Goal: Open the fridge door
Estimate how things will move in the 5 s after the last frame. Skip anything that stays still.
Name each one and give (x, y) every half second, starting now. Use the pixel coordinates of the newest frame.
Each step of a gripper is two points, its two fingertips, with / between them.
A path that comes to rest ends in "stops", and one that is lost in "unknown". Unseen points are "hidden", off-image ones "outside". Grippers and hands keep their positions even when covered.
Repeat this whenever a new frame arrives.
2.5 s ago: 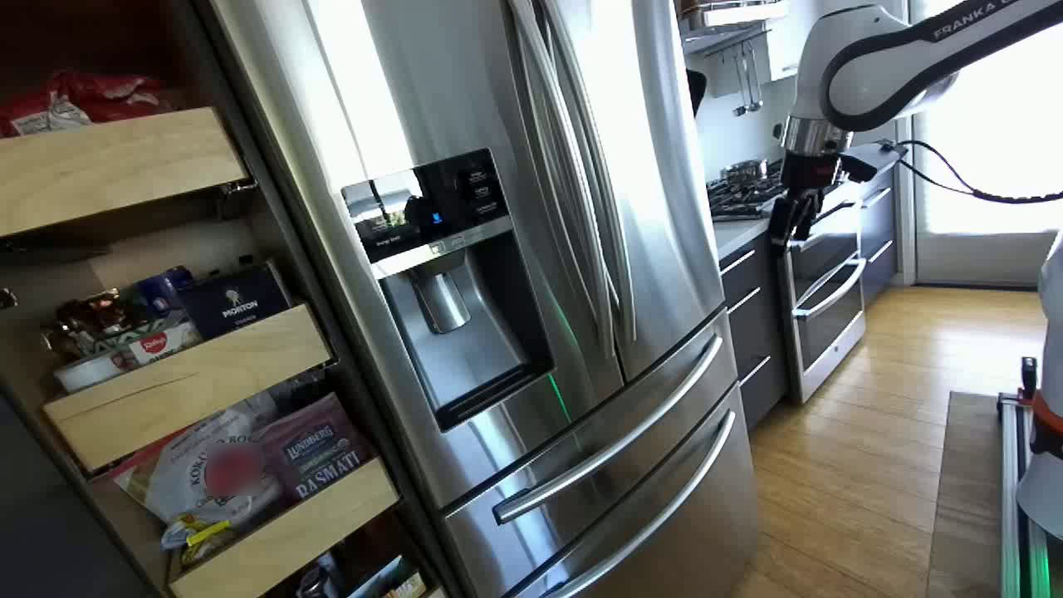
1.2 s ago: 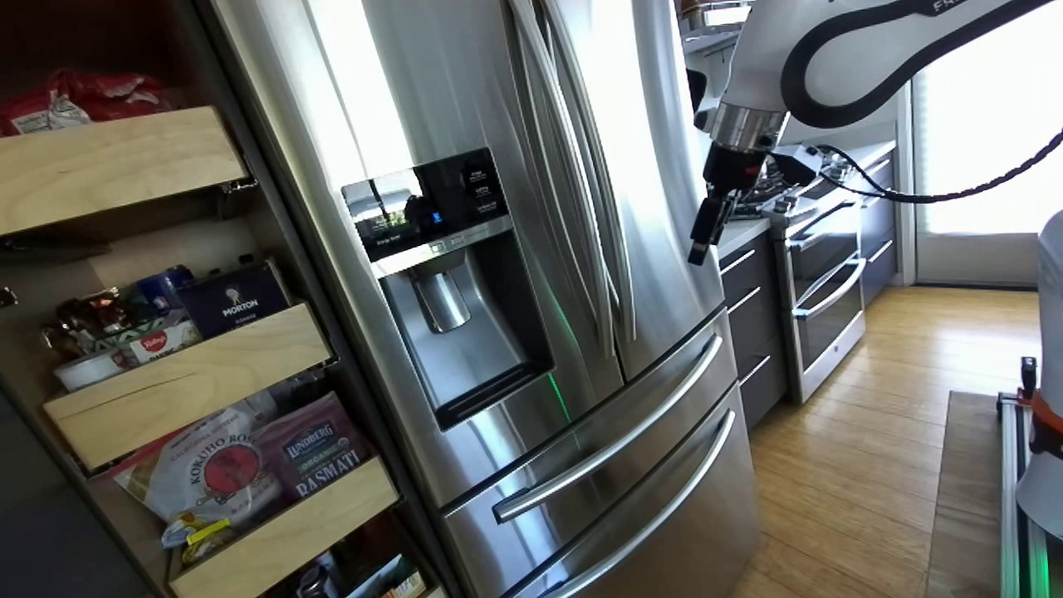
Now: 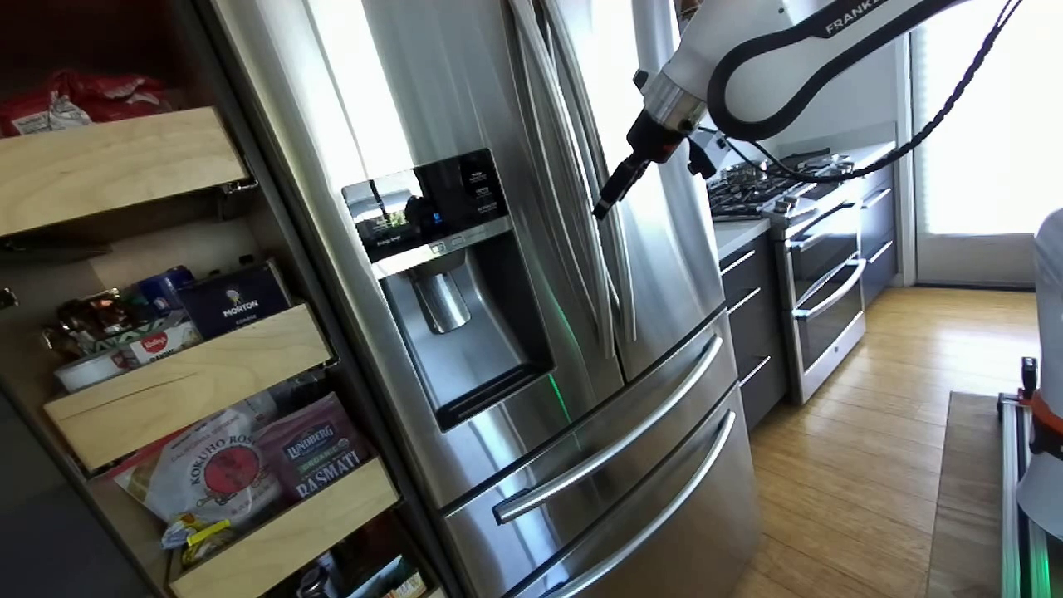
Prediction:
stainless steel fridge door with dispenser: (448, 216) (448, 216) (448, 216) (448, 216) (448, 216) (447, 219) (449, 227) (456, 236) stops
gripper: (614, 197)/(597, 215) (589, 181)/(571, 198) (577, 181)/(560, 198) (574, 183)/(565, 190) (576, 184)/(570, 187) (580, 184)/(575, 188) (596, 189)/(593, 192) (602, 213)/(605, 218) (627, 221)/(625, 232) (628, 203)/(618, 216) (631, 168)/(615, 182)

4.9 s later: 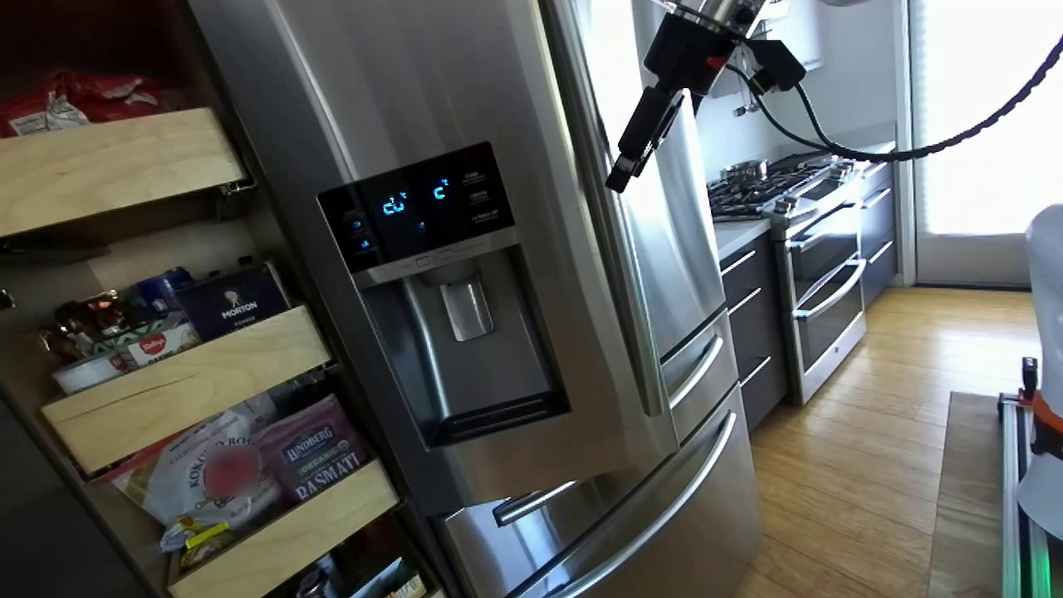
stainless steel fridge door with dispenser: (455, 234) (455, 232) (453, 230) (450, 227) (450, 226) (450, 228) (450, 228) (454, 231) (457, 238) (457, 250) (456, 268)
gripper: (629, 174)/(613, 190) (639, 142)/(624, 152) (606, 151)/(594, 159) (604, 157)/(595, 168) (616, 159)/(603, 172) (617, 148)/(603, 161) (599, 151)/(588, 163) (586, 161)/(578, 167) (590, 171)/(577, 179) (577, 192)/(550, 208) (514, 213)/(463, 232)

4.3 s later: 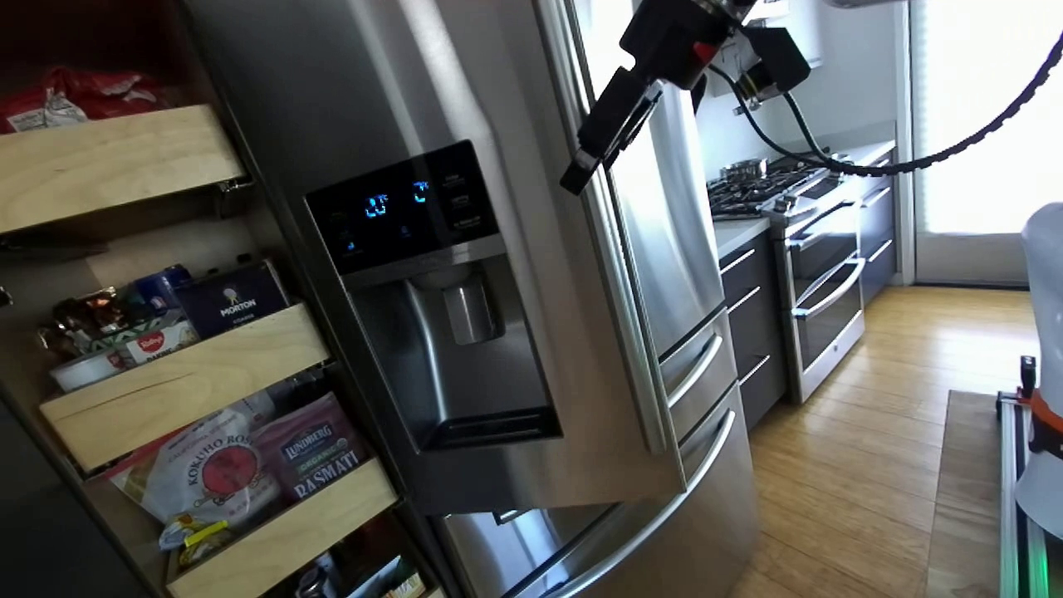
stainless steel fridge door with dispenser: (457, 243) (457, 259) (454, 280) (426, 292) (399, 296) (402, 296) (400, 296) (395, 296) (344, 297) (293, 302) (257, 308)
gripper: (590, 180)/(570, 193) (544, 206)/(505, 227) (507, 198)/(447, 208) (559, 164)/(500, 158) (587, 172)/(541, 165) (588, 190)/(576, 195) (542, 190)/(537, 195) (524, 193)/(518, 190) (491, 209)/(479, 202) (434, 243)/(403, 233) (375, 240)/(315, 209)

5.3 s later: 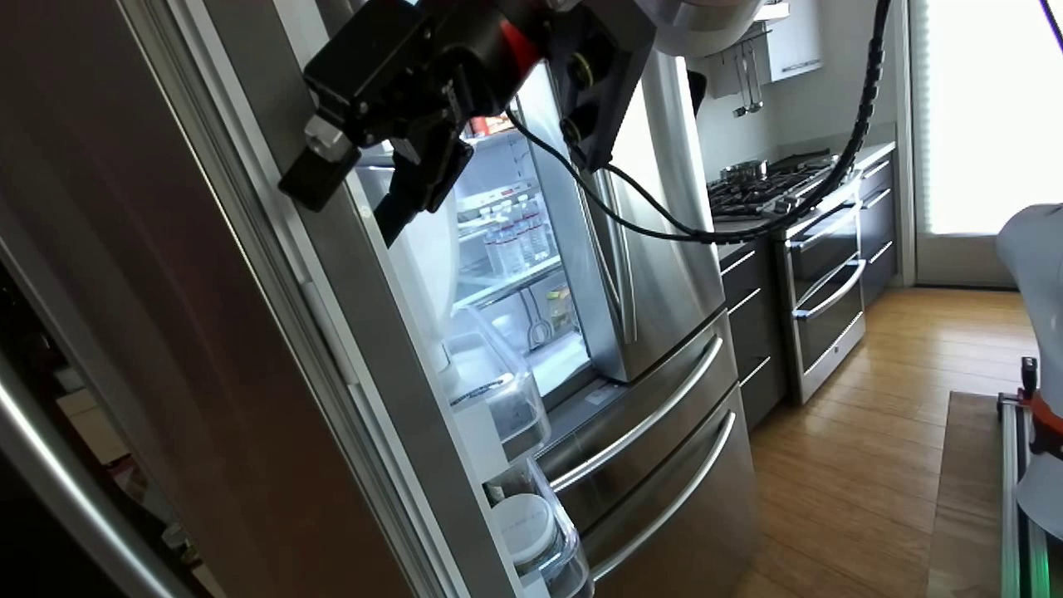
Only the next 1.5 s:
gripper: (367, 244)/(301, 207) (425, 234)/(373, 206) (567, 212)/(541, 200) (694, 150)/(684, 163)

